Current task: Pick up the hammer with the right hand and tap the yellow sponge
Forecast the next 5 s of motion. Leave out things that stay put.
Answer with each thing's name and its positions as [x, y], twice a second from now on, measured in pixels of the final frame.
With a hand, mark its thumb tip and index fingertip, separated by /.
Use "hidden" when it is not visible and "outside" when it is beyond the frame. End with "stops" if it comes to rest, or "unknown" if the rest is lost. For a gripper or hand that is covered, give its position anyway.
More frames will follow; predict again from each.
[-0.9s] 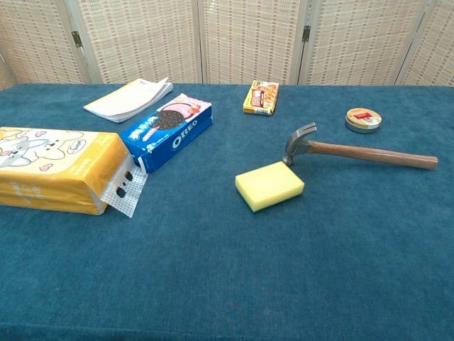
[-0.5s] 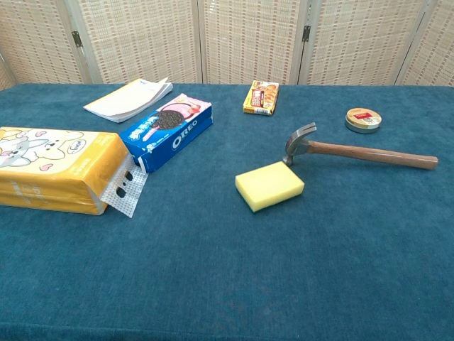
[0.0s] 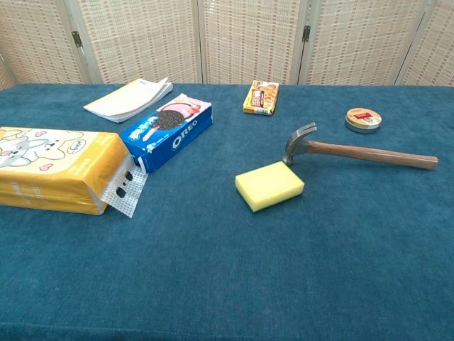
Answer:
five-fingered robot hand: outside outside [392, 143]/[367, 107] [354, 150]/[337, 129] [340, 161]/[324, 145] [331, 158]/[318, 149] [328, 157]/[318, 153] [327, 157]/[318, 155] [325, 157]/[319, 158] [325, 155]/[319, 157] [329, 148]/[323, 153]

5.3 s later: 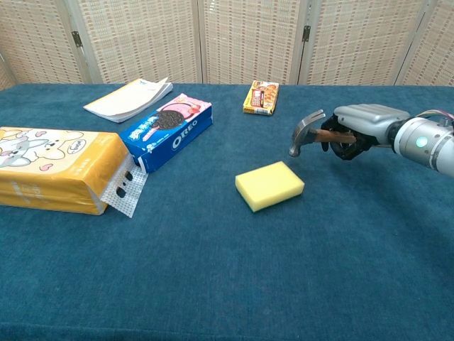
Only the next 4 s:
claw hammer with wooden handle: [362, 139] [363, 128] [356, 135] [348, 142] [338, 143] [333, 150] [341, 139] [344, 134] [337, 151]
five-fingered robot hand: [331, 144]/[326, 150] [334, 136]/[326, 143] [327, 144]/[319, 152] [319, 153]/[311, 163] [309, 153]/[301, 163] [304, 160]/[296, 170] [312, 148]/[304, 157] [325, 134]/[314, 120] [336, 137]/[320, 87]

